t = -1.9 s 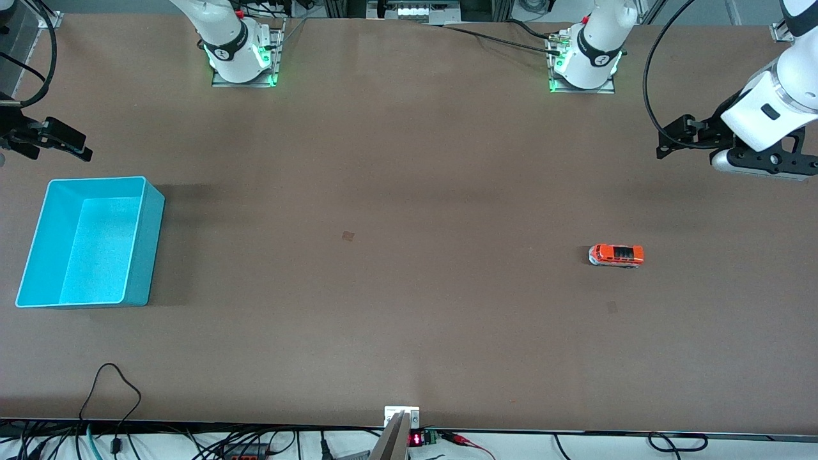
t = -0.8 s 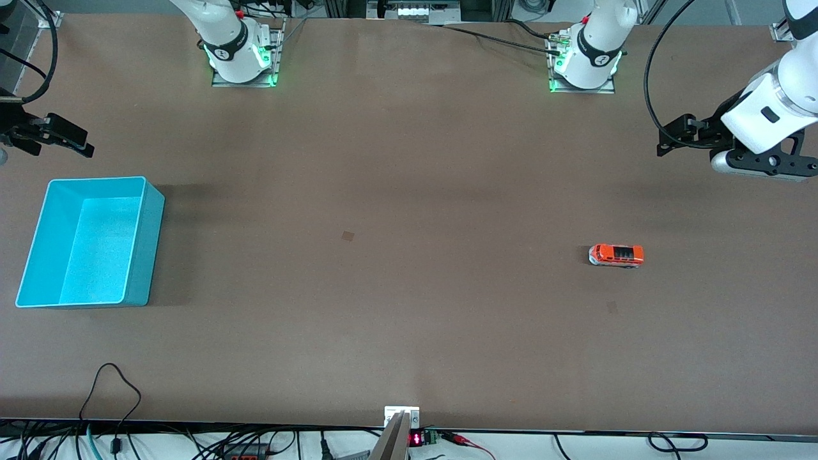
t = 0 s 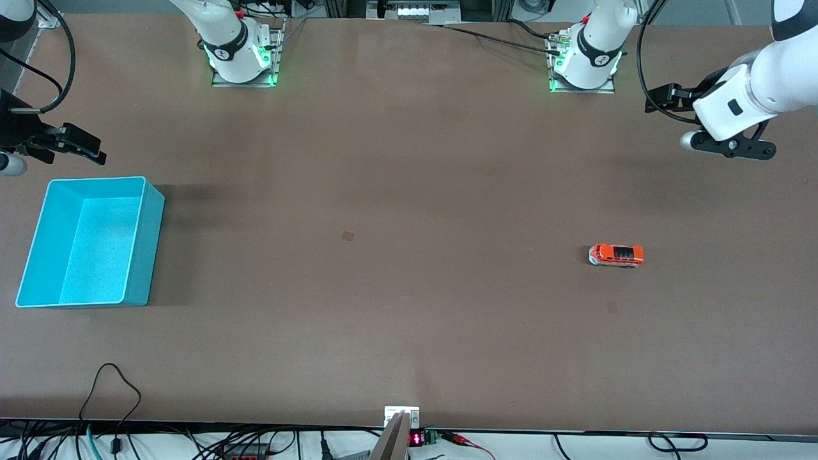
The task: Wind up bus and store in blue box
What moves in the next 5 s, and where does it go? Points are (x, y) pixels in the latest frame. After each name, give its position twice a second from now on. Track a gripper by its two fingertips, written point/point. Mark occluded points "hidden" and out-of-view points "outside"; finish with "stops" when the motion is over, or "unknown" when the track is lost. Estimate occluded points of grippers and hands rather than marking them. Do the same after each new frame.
orange toy bus: (616, 256) (616, 256) (616, 256) (616, 256) (616, 256) (616, 256) (616, 255) (631, 252) (656, 249) (675, 247) (675, 247)
robot's left gripper: (650, 107)/(695, 115) (652, 131)/(687, 159) (650, 201)/(668, 238) (632, 234)/(637, 269) (620, 231)/(624, 263) (620, 243)/(623, 261) (619, 244)/(625, 260) (623, 243)/(628, 260) (665, 239)/(671, 255) (679, 236)/(685, 253) (679, 236)/(684, 253)
robot's right gripper: (56, 159)/(104, 160) (60, 160)/(107, 161) (61, 153)/(108, 155) (56, 147)/(104, 149) (57, 147)/(104, 149) (59, 147)/(106, 149) (56, 146)/(103, 148) (54, 142)/(102, 144) stops

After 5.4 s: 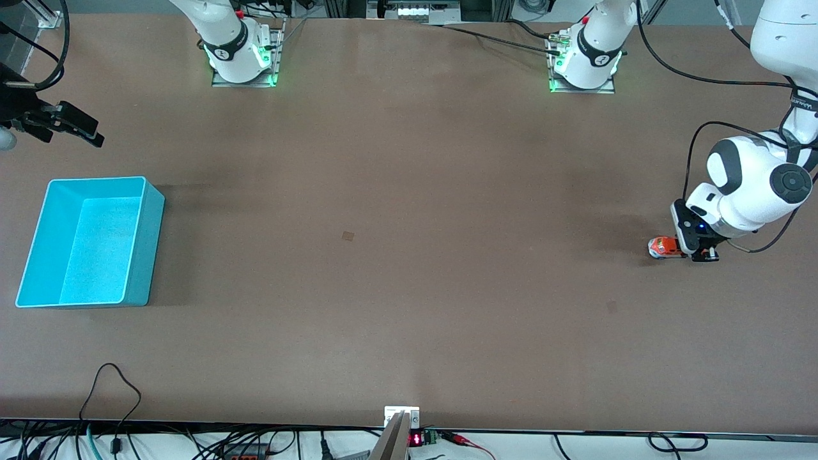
orange toy bus: (675, 247) (675, 247) (672, 247) (655, 247) (599, 249) (502, 253) (387, 257) (275, 261) (199, 265) (177, 266) (175, 266)
robot's left gripper: (679, 237)/(684, 253) (679, 237)/(684, 253) (679, 236)/(685, 253) (675, 223)/(684, 254) (682, 197)/(696, 232) (696, 173)/(722, 205) (714, 154)/(751, 182) (701, 157)/(748, 172) (698, 167)/(746, 173) (698, 167)/(747, 171) (691, 165)/(740, 171)
robot's right gripper: (54, 138)/(101, 143) (57, 138)/(104, 142) (57, 138)/(104, 142) (55, 137)/(101, 142) (54, 137)/(101, 142) (54, 137)/(101, 142) (54, 138)/(101, 142) (55, 138)/(101, 143) (55, 138)/(101, 143) (56, 140)/(102, 145) (78, 157)/(123, 161)

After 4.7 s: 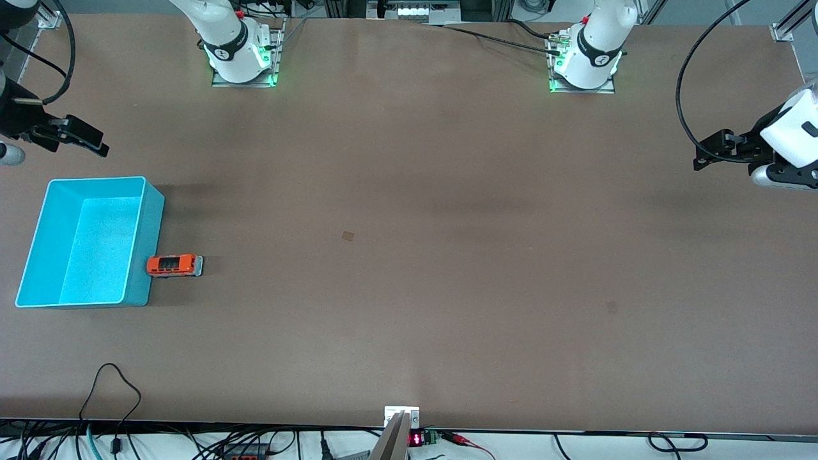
orange toy bus: (175, 266) (175, 266) (175, 266) (175, 266) (175, 266) (175, 266) (175, 266) (175, 266) (178, 267) (179, 272) (172, 284)
robot's left gripper: (697, 165)/(747, 170) (687, 166)/(737, 173) (675, 166)/(726, 173) stops
robot's right gripper: (60, 148)/(106, 152) (95, 165)/(139, 166) (122, 188)/(166, 187) (142, 212)/(183, 198) (141, 248)/(172, 221) (159, 270)/(173, 236) (162, 277)/(172, 244) (170, 282)/(177, 249) (175, 277)/(180, 257) (185, 282)/(190, 263) (165, 294)/(181, 276)

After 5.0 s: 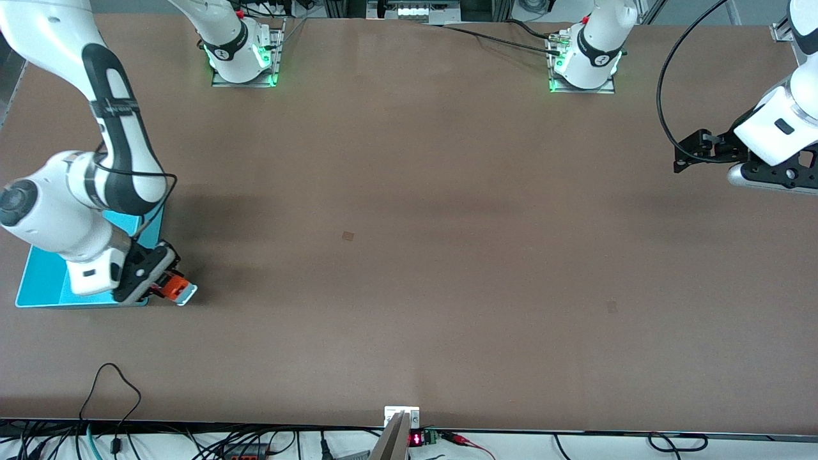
orange toy bus: (171, 285) (104, 270) (90, 245) (93, 238) (102, 242) stops
robot's right gripper: (162, 293)/(178, 275) (95, 277)/(117, 263) (78, 246)/(99, 239) (86, 245)/(106, 243) (99, 246)/(118, 244) (100, 245)/(118, 244) (93, 243)/(120, 242) (81, 254)/(115, 252) (63, 253)/(101, 246) (111, 237)/(152, 236) (57, 192)/(101, 199)

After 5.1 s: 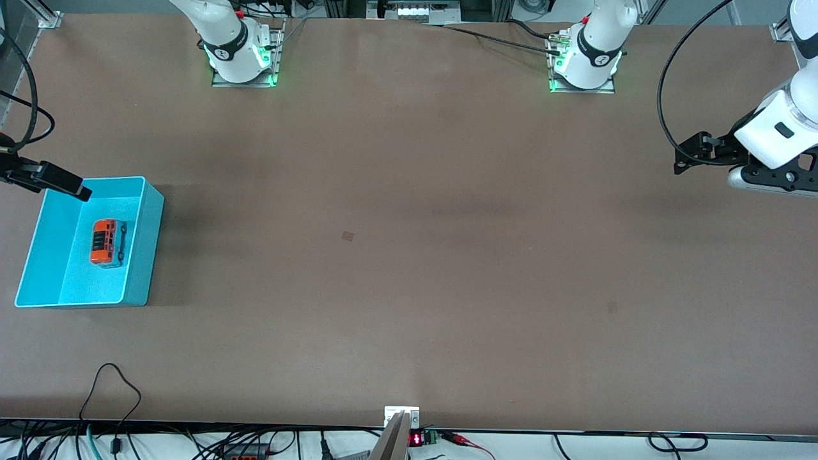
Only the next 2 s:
robot's right gripper: (47, 188)/(90, 196) (53, 172)/(99, 178) (63, 170)/(109, 173) (55, 164)/(103, 167) (54, 153)/(102, 156)

